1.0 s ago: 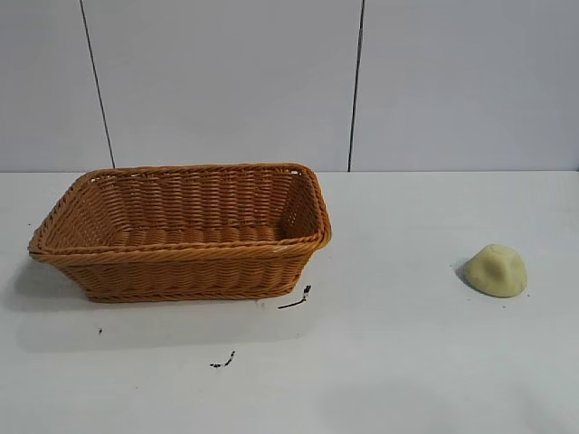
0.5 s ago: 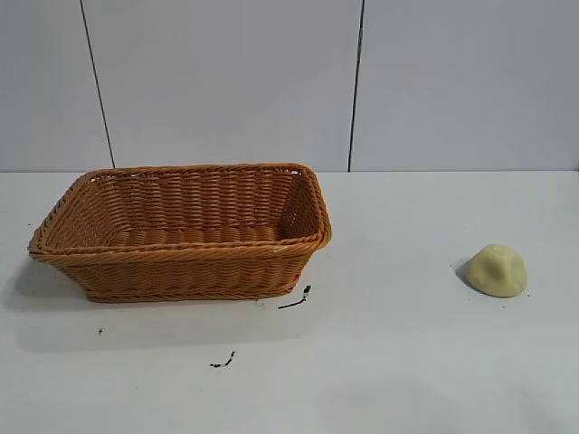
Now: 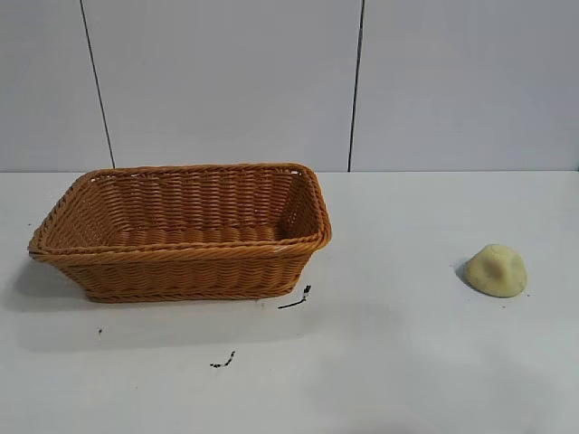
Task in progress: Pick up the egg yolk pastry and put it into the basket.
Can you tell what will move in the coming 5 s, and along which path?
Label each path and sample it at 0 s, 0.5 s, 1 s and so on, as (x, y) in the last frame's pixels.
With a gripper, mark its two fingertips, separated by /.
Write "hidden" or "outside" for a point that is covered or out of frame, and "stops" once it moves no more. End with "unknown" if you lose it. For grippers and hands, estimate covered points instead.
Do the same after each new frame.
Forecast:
pale yellow egg yolk pastry: (496, 270) (496, 270) (496, 270) (496, 270) (496, 270) (496, 270) (496, 270) (496, 270) (497, 268) (504, 158) (390, 112)
robot's right gripper: outside outside (512, 183)/(574, 188) (486, 227)/(541, 230) (480, 234)/(534, 237) (460, 235)/(512, 235) (467, 263)/(519, 261) (462, 281)/(513, 280) (481, 281)/(497, 280) (487, 173)/(500, 173) (402, 86)/(414, 86)

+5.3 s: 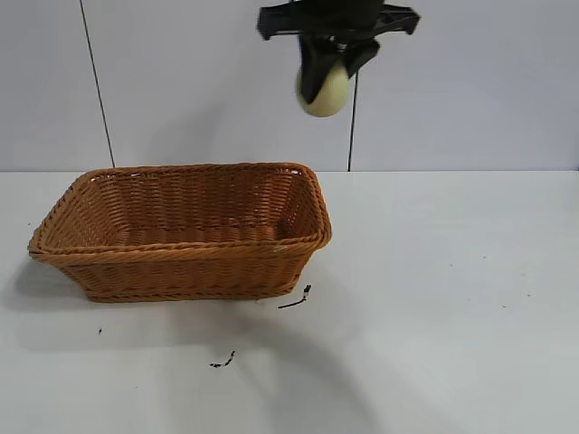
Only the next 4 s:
pale yellow egg yolk pastry: (323, 89) (241, 175) (233, 226) (233, 233) stops
robot's right gripper: (307, 104)/(318, 104) (222, 202)/(233, 200) (208, 226)/(250, 215) (217, 114)/(265, 109) (376, 104)/(421, 104) (449, 90)/(496, 92) (505, 48)/(563, 52) outside outside

